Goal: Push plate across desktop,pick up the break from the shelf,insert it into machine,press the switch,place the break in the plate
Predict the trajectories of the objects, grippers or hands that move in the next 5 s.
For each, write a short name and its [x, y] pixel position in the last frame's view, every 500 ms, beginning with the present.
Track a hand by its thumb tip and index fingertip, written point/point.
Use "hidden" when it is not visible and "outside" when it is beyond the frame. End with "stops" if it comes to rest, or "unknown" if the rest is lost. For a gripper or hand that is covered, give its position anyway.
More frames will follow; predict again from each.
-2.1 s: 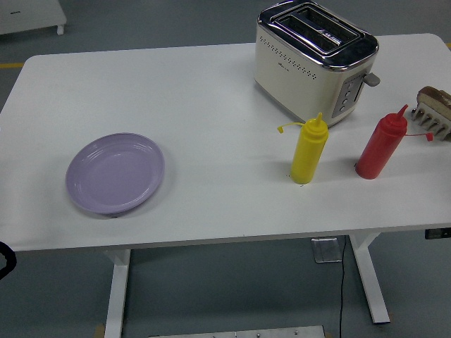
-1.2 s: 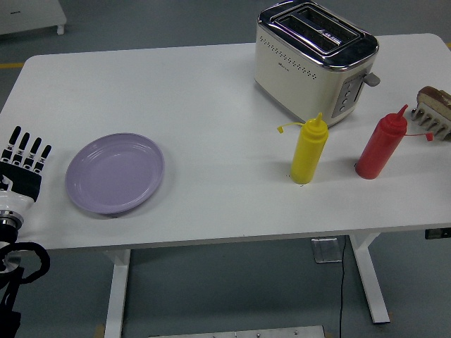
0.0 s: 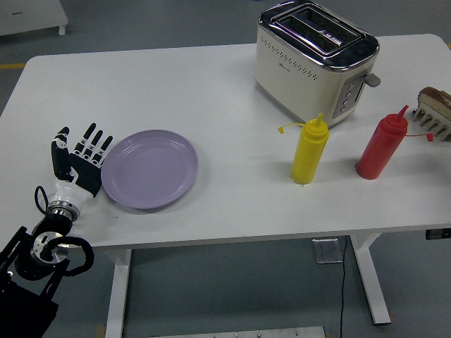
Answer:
purple plate: [149, 169] [182, 170] [207, 173] [215, 176] stops
slice of bread: [437, 108] [437, 108] [437, 108] [437, 106] [437, 100] [433, 65] [425, 19] [420, 0] [350, 0] [334, 2] [321, 6]
left hand: [66, 128]/[94, 124] [104, 125]/[131, 123] [133, 123]/[160, 123] [139, 123]/[166, 123] [105, 96]/[136, 93] [42, 98]/[71, 88] [0, 120]/[14, 103] [0, 130]/[0, 113] outside outside outside
right hand: outside [433, 111]/[450, 88] [429, 108]/[450, 81] [438, 104]/[445, 89] [445, 92]/[449, 82] [449, 57]/[450, 47] [450, 25]/[450, 14] outside outside outside outside

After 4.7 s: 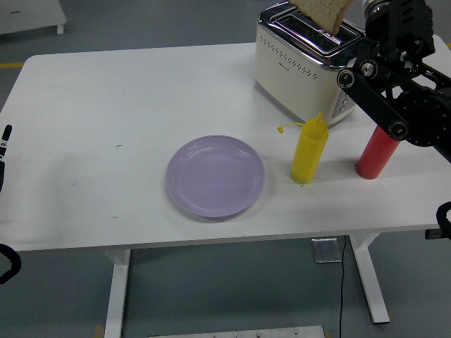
slice of bread: [323, 3] [319, 8] [315, 13] [317, 15] [317, 20] [313, 26] [309, 30] stops
right hand: outside outside [326, 0]/[333, 0] [325, 0]/[332, 0] [321, 4]/[328, 1] [315, 10]/[325, 4] [326, 4]/[336, 2] [373, 0]/[382, 0] [401, 10]/[406, 7] [389, 46]/[389, 41] [379, 60]/[379, 55]

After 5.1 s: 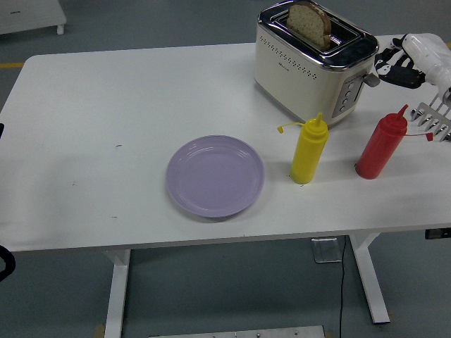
slice of bread: [309, 30] [309, 30] [309, 31] [308, 35] [307, 39] [307, 42] [307, 44] [306, 46] [306, 37] [307, 32] [307, 32]
grey toaster lever: [371, 80] [371, 80] [370, 81] [368, 85] [366, 90] [365, 92] [364, 96] [363, 98] [368, 88] [370, 82] [370, 82]
right hand: [377, 62]/[377, 57] [377, 75]/[376, 66] [368, 79]/[370, 71] [363, 85]/[365, 77] [361, 89]/[363, 82] [360, 92]/[362, 85] [359, 96]/[361, 89] [359, 98]/[361, 91] [379, 79]/[380, 71] [389, 52]/[406, 30] [379, 25]/[408, 4]

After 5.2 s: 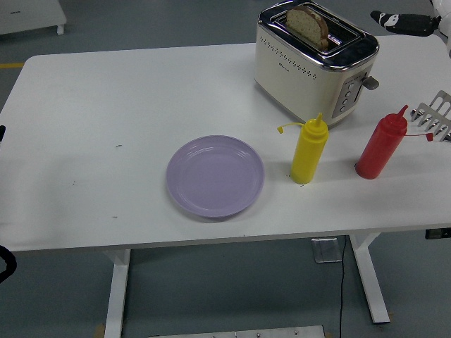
slice of bread: [307, 32] [307, 32] [307, 32] [307, 32] [307, 32] [307, 32] [309, 24] hidden hidden [216, 69] [206, 135]
right hand: [372, 14]/[402, 0] [333, 7]/[363, 0] [306, 24]/[334, 2] [299, 26]/[324, 10] [297, 29]/[313, 10] [299, 26]/[308, 11] [306, 13]/[312, 5] outside outside [212, 38]/[206, 21] [197, 109]/[190, 94]

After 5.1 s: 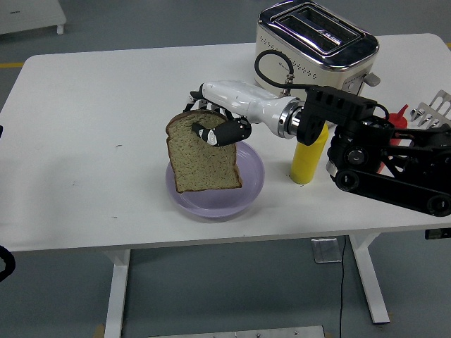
slice of bread: [204, 152] [207, 156] [212, 164] stops
right hand: [194, 127]/[185, 113] [199, 132]/[192, 118] [204, 139]/[197, 127] [208, 142]/[201, 129] [209, 142]/[203, 129] [204, 138]/[199, 126] [195, 116]/[189, 104] [232, 43]/[228, 37] outside outside outside

